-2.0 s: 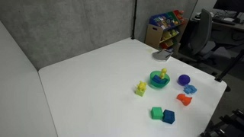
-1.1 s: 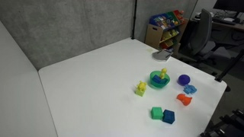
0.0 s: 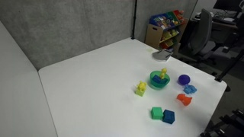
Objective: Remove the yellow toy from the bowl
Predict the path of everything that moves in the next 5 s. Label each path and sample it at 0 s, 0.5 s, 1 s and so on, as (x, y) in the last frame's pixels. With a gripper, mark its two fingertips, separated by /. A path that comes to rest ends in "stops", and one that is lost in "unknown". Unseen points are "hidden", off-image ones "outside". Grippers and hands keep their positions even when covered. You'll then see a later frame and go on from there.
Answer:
yellow toy figure: (163, 73) (163, 73) (163, 73) (163, 73) (163, 73) (163, 73) (163, 73) (163, 72) (165, 68) (171, 63) (179, 65)
gripper: (238, 46)/(225, 52) (207, 48)/(196, 52) (184, 55)/(173, 57) (175, 62)/(165, 63) (172, 66)/(162, 68) (172, 68)/(162, 70) (171, 69)/(162, 71) (168, 70)/(164, 71) (167, 64)/(164, 65) (174, 57)/(170, 57) (185, 63)/(181, 64)

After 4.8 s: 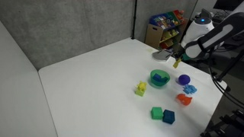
yellow toy figure: (177, 63) (181, 68) (181, 69) (179, 69) (177, 69) (175, 70) (173, 72) (174, 75) stops
gripper: (181, 59)/(177, 60) (187, 66)/(183, 67) (185, 66)/(182, 67) (184, 66)/(180, 66) (180, 63)/(177, 64) (178, 65)/(174, 66) (176, 68)/(173, 69) (178, 65)/(170, 67) (178, 53)/(167, 55) (177, 46)/(165, 48) (181, 42)/(169, 44)

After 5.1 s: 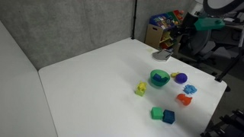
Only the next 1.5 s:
gripper: (183, 41)/(171, 43) (197, 36)/(185, 37) (218, 22)/(206, 23) (234, 9)/(221, 10)

